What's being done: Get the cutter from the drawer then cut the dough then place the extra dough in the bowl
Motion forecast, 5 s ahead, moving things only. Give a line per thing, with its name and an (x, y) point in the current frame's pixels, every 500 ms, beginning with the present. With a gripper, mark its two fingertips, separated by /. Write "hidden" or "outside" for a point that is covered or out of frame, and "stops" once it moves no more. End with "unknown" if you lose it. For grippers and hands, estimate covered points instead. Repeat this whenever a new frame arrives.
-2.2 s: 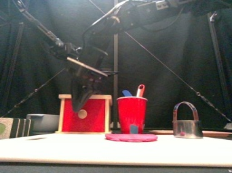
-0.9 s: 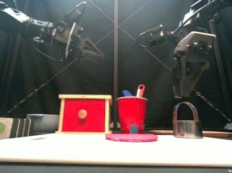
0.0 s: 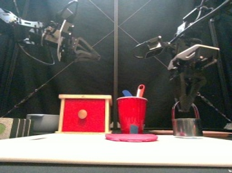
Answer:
round metal cutter with handle: (187, 122) (153, 109) (126, 116) (129, 117) (130, 119) stops
left gripper: (100, 57)/(99, 60) (91, 67)/(90, 70) (83, 65)/(82, 68) (82, 66)/(81, 69) (82, 66)/(81, 69) (83, 60)/(81, 63) (91, 53)/(90, 59) (105, 47)/(105, 57) (113, 66)/(111, 76) (118, 92)/(115, 98) (124, 100)/(121, 104)
right gripper: (185, 111)/(181, 111) (149, 97)/(147, 97) (124, 102)/(123, 101) (126, 103)/(125, 102) (128, 105)/(127, 104) (131, 86)/(127, 92) (138, 72)/(131, 83) (149, 61)/(137, 76) (146, 77)/(137, 90) (143, 94)/(136, 106) (141, 96)/(136, 108)

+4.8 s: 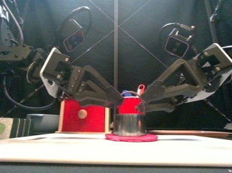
left gripper: (123, 99)/(120, 103) (127, 100)/(123, 105) (127, 104)/(124, 107) (125, 109)/(123, 110) (125, 111)/(123, 112) (126, 113)/(124, 114) (127, 115)/(125, 116) (130, 117)/(128, 117) (132, 117)/(129, 118) stops
right gripper: (141, 96)/(137, 108) (140, 96)/(135, 108) (138, 103)/(135, 108) (135, 109)/(134, 110) (134, 110)/(133, 111) (134, 112)/(133, 113) (134, 115)/(133, 115) (135, 116)/(134, 117) stops

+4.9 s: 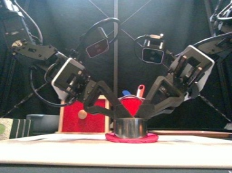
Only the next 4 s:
left gripper: (132, 118)/(129, 118) (132, 118)/(130, 118) (133, 118)/(130, 119) (133, 118)/(130, 119) (134, 116)/(130, 117) (131, 115)/(128, 117) (125, 116)/(123, 118) (120, 117)/(118, 120) (114, 117)/(112, 121)
right gripper: (135, 117)/(134, 118) (135, 117)/(134, 118) (135, 117)/(134, 118) (135, 118)/(134, 118) (136, 116)/(134, 117) (136, 112)/(133, 114) (134, 109)/(131, 110) (132, 105)/(129, 107) (130, 101)/(127, 103)

